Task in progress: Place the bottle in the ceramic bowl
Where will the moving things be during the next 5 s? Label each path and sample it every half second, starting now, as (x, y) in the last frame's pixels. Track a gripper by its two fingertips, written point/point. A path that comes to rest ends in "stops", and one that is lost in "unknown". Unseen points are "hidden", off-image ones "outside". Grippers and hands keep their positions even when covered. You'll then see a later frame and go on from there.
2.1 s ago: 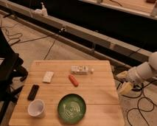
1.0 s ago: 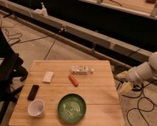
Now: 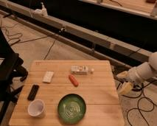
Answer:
clear plastic bottle: (82, 70) (82, 70) (82, 70) (82, 70) (82, 70) (82, 70) (82, 70) (82, 70) (82, 69) (81, 65) (81, 61)
robot's right gripper: (119, 94)/(118, 78) (118, 79)/(117, 61) (107, 74)/(106, 58) (94, 71)/(93, 57) (93, 70)/(92, 57) (91, 68)/(91, 54) (84, 66)/(83, 53) (80, 69)/(80, 58) (78, 73)/(79, 62) (78, 74)/(78, 68) (78, 66)/(78, 65)

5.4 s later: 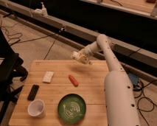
clear plastic bottle: (81, 58) (85, 63) (89, 69) (91, 75) (91, 83) (91, 85) (88, 87) (76, 96) (70, 102) (69, 103) (70, 105)
robot's right gripper: (79, 59)/(79, 58) (83, 60)/(83, 59) (86, 67)/(86, 66) (86, 80)/(86, 79) (86, 87)/(86, 86) (86, 87)/(86, 86) (83, 90)/(83, 89) (73, 98)/(73, 97) (67, 105)/(66, 103) (67, 110)/(62, 100) (67, 110)/(62, 100)

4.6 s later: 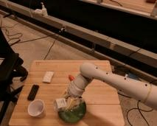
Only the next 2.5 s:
clear plastic bottle: (69, 103) (70, 105) (70, 106) (71, 106) (70, 107) (69, 108)
robot's right gripper: (67, 110)/(62, 100) (68, 111)/(63, 101) (68, 113)/(64, 104) (68, 112)/(64, 103) (68, 113)/(63, 102) (69, 115)/(62, 99)

